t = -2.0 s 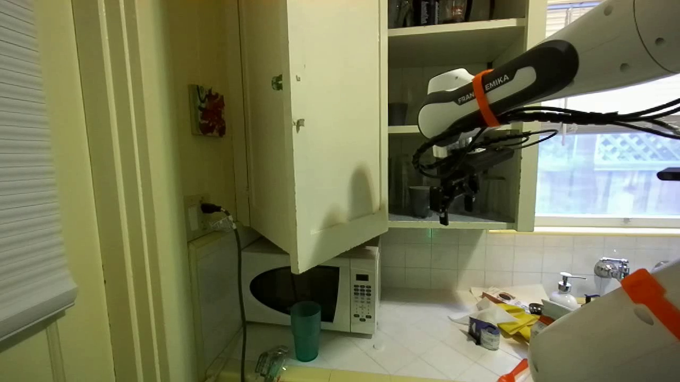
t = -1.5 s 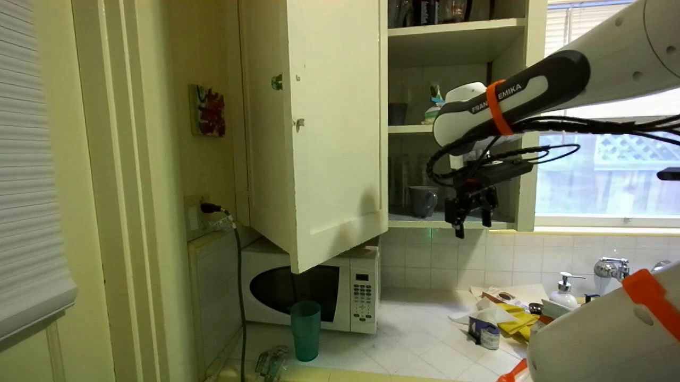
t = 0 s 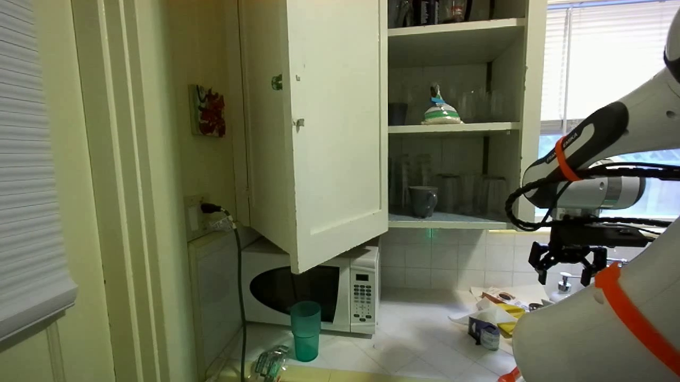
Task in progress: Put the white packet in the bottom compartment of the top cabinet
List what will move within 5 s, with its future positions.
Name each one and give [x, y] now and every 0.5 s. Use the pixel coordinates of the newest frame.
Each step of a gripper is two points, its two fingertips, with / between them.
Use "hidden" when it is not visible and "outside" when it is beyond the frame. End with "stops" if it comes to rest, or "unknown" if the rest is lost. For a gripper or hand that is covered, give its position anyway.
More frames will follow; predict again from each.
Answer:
white packet with orange stripe: hidden hidden hidden hidden hidden hidden hidden [525, 285] [506, 266] [492, 249] [491, 248]
gripper: [583, 284]/[544, 283] [584, 294]/[545, 293] [581, 303]/[545, 306] [573, 318]/[554, 319] [564, 320]/[562, 320] [563, 312]/[562, 312] [560, 293]/[558, 293] [541, 270]/[540, 270] [519, 247]/[518, 247] [504, 230]/[503, 230] [504, 231]/[503, 231]

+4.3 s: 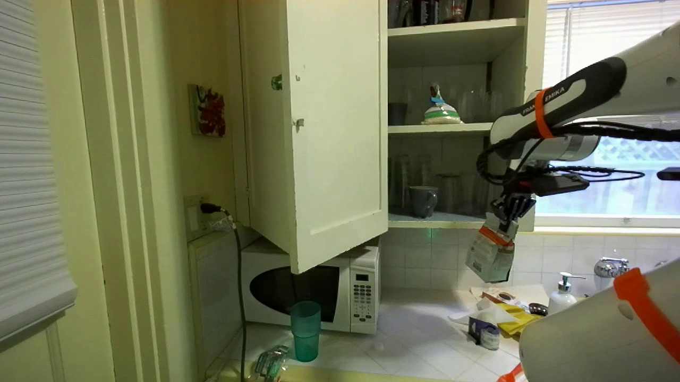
white packet with orange stripe: [492, 249] [491, 249] [492, 242] [489, 234] [485, 219] [478, 203] [468, 196] [462, 193] [457, 192] [455, 191] [452, 193]
gripper: [505, 231]/[504, 232] [504, 231]/[503, 232] [506, 223]/[505, 223] [504, 217]/[503, 217] [500, 201]/[499, 201] [494, 185]/[493, 185] [484, 179]/[483, 179] [475, 179]/[474, 179] [469, 178]/[468, 178] [465, 178]/[464, 178] [467, 177]/[460, 177]

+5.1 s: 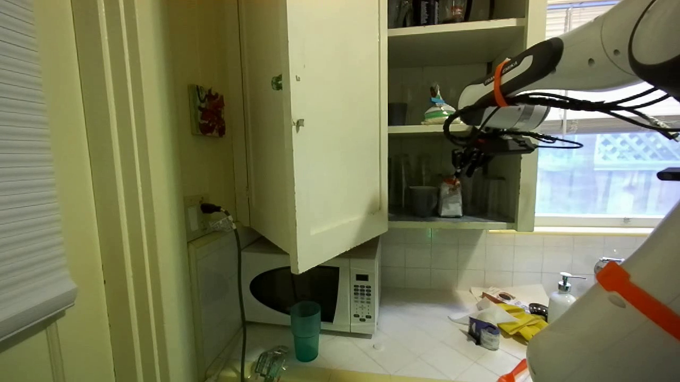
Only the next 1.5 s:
gripper: [468, 176]/[458, 177] [475, 174]/[452, 177] [490, 178]/[465, 180] [506, 181]/[479, 184]

